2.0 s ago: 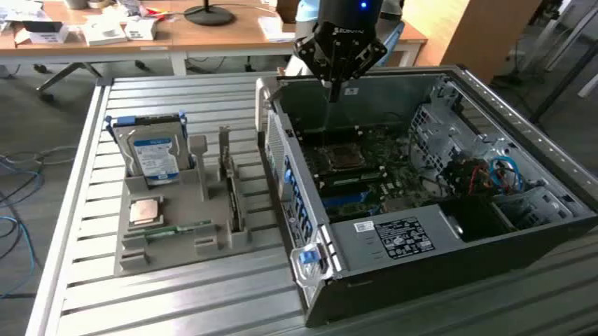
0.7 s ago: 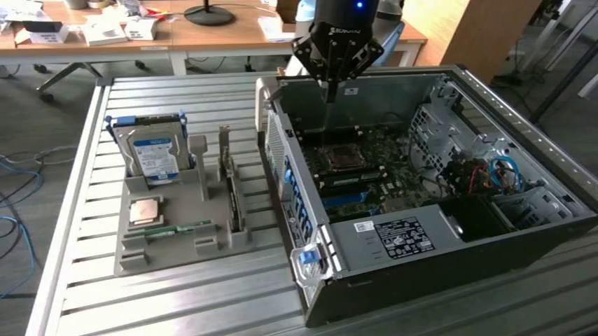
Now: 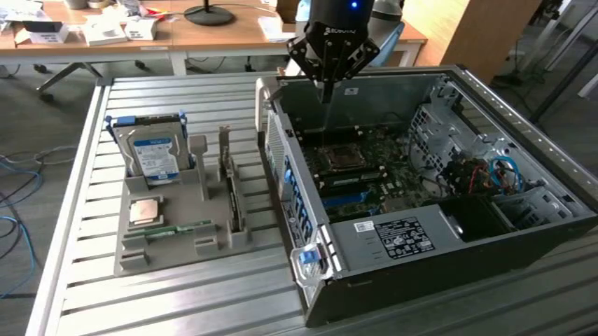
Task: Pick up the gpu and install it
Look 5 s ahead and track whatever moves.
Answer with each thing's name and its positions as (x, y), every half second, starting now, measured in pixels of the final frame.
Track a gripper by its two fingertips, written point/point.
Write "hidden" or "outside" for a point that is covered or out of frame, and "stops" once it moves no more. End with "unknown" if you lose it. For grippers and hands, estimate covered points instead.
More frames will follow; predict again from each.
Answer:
gripper: (323, 99)/(323, 99) (321, 99)/(320, 99) (317, 99)/(317, 99) (313, 100)/(313, 100) (309, 100)/(309, 100) (305, 100)/(305, 100) (301, 101)/(301, 101) (296, 101)/(296, 101) (290, 102)/(290, 102) (285, 102)/(285, 102) (281, 103)/(280, 103)

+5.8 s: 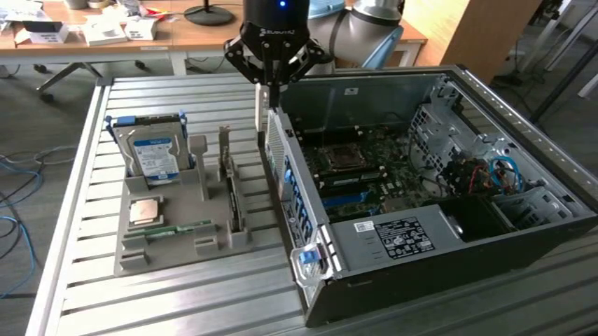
gripper: (272, 104)/(271, 104) (265, 104)/(265, 104) (259, 105)/(258, 105) (253, 105)/(252, 105) (246, 106)/(246, 106) (244, 106)/(244, 106) (240, 107)/(240, 107) (235, 107)/(234, 107) (232, 107)/(232, 107) stops

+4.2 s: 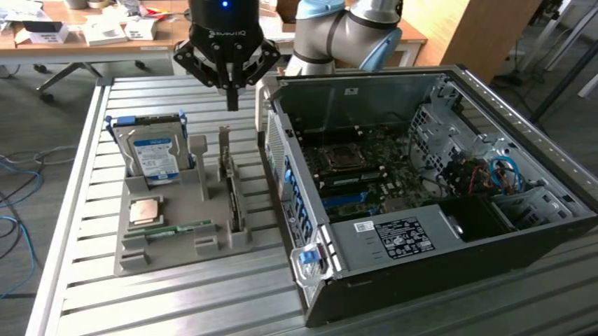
gripper: (232, 107)/(232, 107) (231, 107)/(230, 108) (228, 108)/(228, 108) (227, 108)/(226, 108) (226, 108)/(226, 108) (224, 108)/(223, 108) (223, 108)/(223, 108) (224, 110)/(223, 110) (224, 113)/(224, 113) stops

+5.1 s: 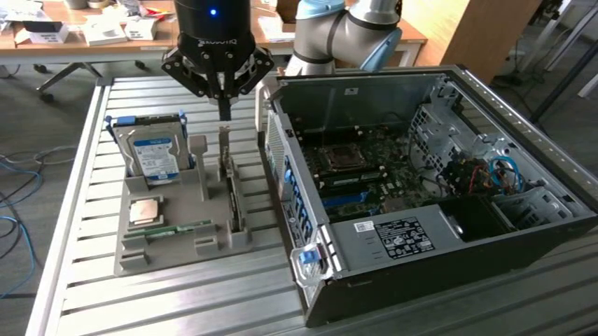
gripper: (225, 117)/(225, 117) (225, 117)/(225, 117) (226, 117)/(224, 117) (233, 117)/(217, 117) (239, 115)/(210, 117) (241, 115)/(208, 117) (241, 118)/(209, 119) (241, 120)/(209, 122) (241, 122)/(209, 124) (241, 125)/(210, 127) (241, 127)/(210, 129)

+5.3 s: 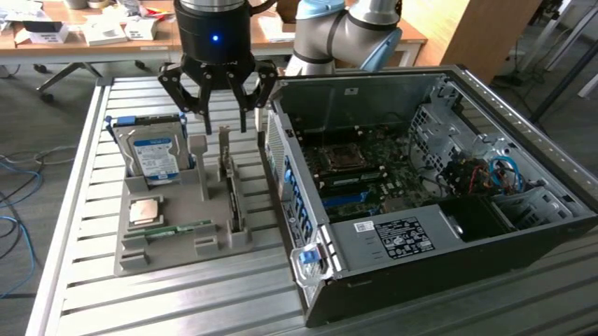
gripper: (241, 129)/(210, 130) (241, 131)/(210, 133) (241, 133)/(211, 135) (241, 135)/(211, 137) (241, 138)/(211, 140) (242, 140)/(212, 143) (242, 141)/(212, 143) (242, 143)/(212, 145) (242, 147)/(212, 149) (242, 150)/(213, 152) (242, 152)/(213, 154)

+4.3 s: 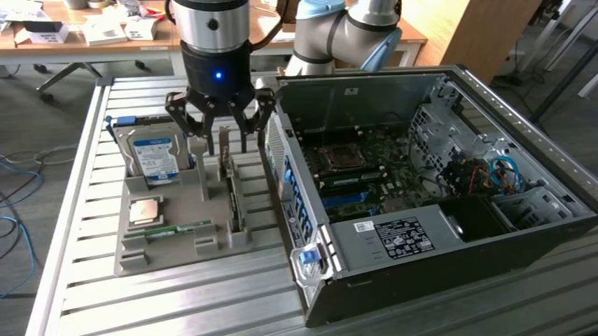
gripper: (242, 149)/(213, 151) (242, 151)/(213, 153) (243, 154)/(213, 156) (243, 157)/(214, 160) (244, 161)/(214, 164) (244, 165)/(215, 168) (244, 167)/(215, 170) (245, 168)/(217, 171) (246, 171)/(217, 174) stops

